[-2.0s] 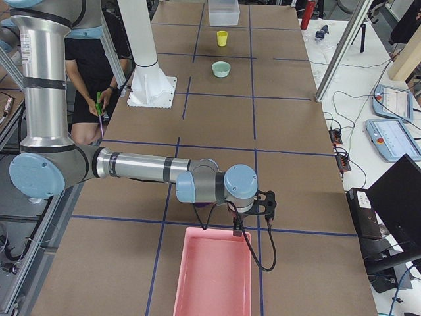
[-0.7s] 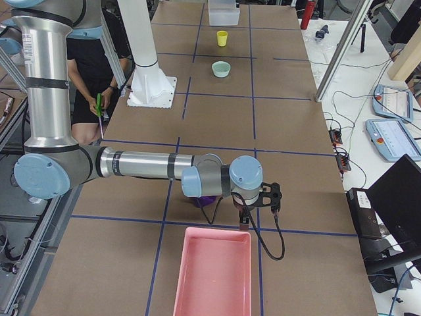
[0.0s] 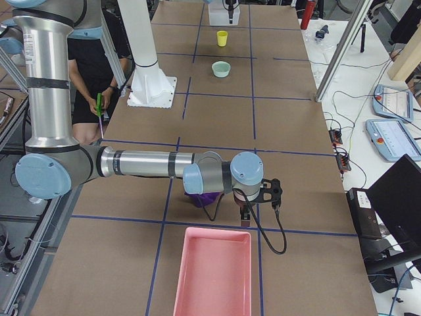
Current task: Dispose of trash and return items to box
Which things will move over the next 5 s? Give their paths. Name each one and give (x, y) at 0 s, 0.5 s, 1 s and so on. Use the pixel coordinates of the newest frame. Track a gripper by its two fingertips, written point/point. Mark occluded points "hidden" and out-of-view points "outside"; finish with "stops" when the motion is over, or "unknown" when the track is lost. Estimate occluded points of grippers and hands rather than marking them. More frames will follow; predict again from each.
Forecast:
yellow cup: (222, 38) (222, 38) (222, 38) (222, 38) (222, 38) (222, 38) (224, 33) (228, 23) (233, 12) (238, 1) hidden
robot's left gripper: (230, 21)/(230, 26) (224, 28)/(224, 33) (222, 31)/(221, 36) (221, 32)/(221, 38) (220, 35)/(220, 39) (220, 38)/(220, 39) (222, 33)/(222, 34) (226, 23)/(226, 23) (231, 14)/(231, 14) (236, 0)/(236, 0) outside
robot's right gripper: (246, 197)/(245, 221) (245, 197)/(245, 220) (247, 190)/(248, 213) (249, 166)/(249, 189) (247, 143)/(244, 164) (242, 135)/(240, 155) (237, 139)/(235, 158) (222, 159)/(221, 176) (210, 181)/(210, 198) (206, 189)/(207, 205) (205, 196)/(205, 202)

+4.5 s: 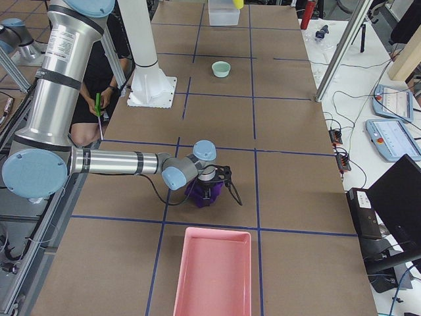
purple cloth: (204, 190) (205, 186) (206, 183) (211, 175) (220, 164) (229, 154) (235, 155) (242, 157) (245, 170) (236, 211) (226, 251)
yellow cup: (238, 1) hidden hidden hidden hidden (225, 3) (222, 11) (222, 14) stops
robot's left gripper: (236, 1)/(236, 1) outside outside outside outside (224, 4)/(224, 4) (221, 11)/(221, 11) (222, 11)/(221, 13) (227, 6)/(224, 11) outside/(234, 1) outside
robot's right gripper: (206, 188)/(207, 205) (205, 195)/(205, 202) (205, 192)/(205, 193) (211, 173)/(210, 174) (222, 152)/(222, 153) (230, 149)/(230, 150) (235, 150)/(235, 151) (243, 150)/(243, 152) (248, 161)/(248, 162) (245, 193)/(246, 194) (231, 248)/(232, 249)

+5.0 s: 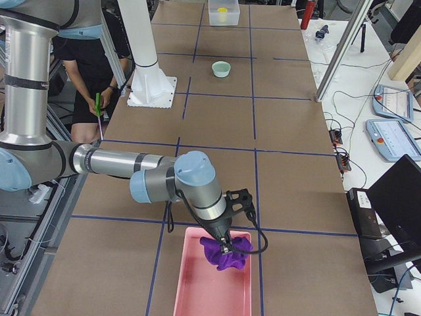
purple cloth: (226, 253) (220, 268) (214, 283) (210, 294) stops
pale green bowl: (221, 69) (221, 69) (221, 69) (221, 69) (221, 69) (221, 69) (221, 70) (221, 70) (222, 70) (224, 62) (231, 51)
robot's left gripper: outside/(239, 0) (241, 5)/(240, 9) (238, 18)/(238, 22) (232, 32)/(233, 35) (227, 44)/(229, 48) (222, 54)/(224, 59) (219, 64)/(221, 69) (219, 67)/(220, 69) (219, 67)/(220, 69) (219, 64)/(219, 64) (228, 48)/(228, 48)
robot's right gripper: (231, 249)/(231, 251) (214, 283)/(214, 285) (220, 250)/(222, 266) (231, 197)/(231, 222) (239, 184)/(241, 207) (240, 174)/(242, 195) (239, 173)/(240, 195) (239, 173)/(240, 194) (239, 173)/(240, 194) (239, 174)/(240, 195) (236, 177)/(236, 199)

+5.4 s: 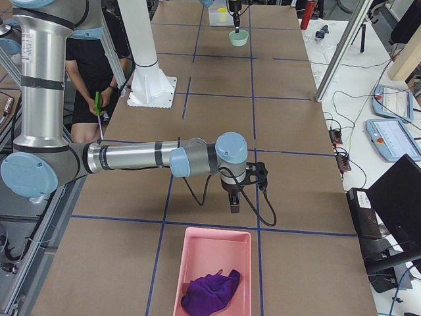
pale green bowl: (239, 38) (241, 21) (243, 5) (238, 3) (232, 5) (227, 7) stops
robot's left gripper: (236, 35)/(236, 35) (244, 18)/(244, 18) (244, 1)/(244, 1) outside outside outside outside outside outside outside outside

